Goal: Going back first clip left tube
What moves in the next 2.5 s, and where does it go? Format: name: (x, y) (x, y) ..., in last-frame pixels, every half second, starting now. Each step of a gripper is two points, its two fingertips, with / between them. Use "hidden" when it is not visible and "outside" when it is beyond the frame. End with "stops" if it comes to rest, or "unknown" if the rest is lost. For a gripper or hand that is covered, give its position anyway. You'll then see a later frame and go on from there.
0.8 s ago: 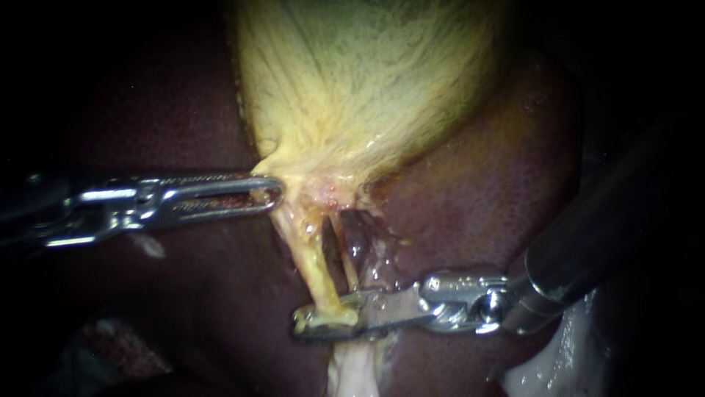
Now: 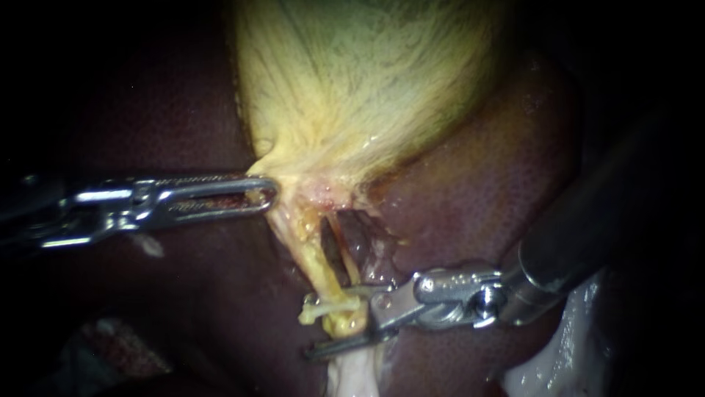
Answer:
yellowish duct tube: (312, 262) (309, 261) (307, 260) (309, 259) (319, 261) (337, 262)
left gripper: (275, 191)/(273, 197) (272, 191)/(270, 198) (269, 191)/(267, 198) (272, 189)/(270, 196) (292, 191)/(290, 198) (325, 194)/(322, 201)
right gripper: (307, 298)/(306, 354) (336, 280)/(337, 342) (369, 258)/(372, 326) (411, 225)/(415, 300) (421, 220)/(424, 295) (424, 221)/(428, 297)

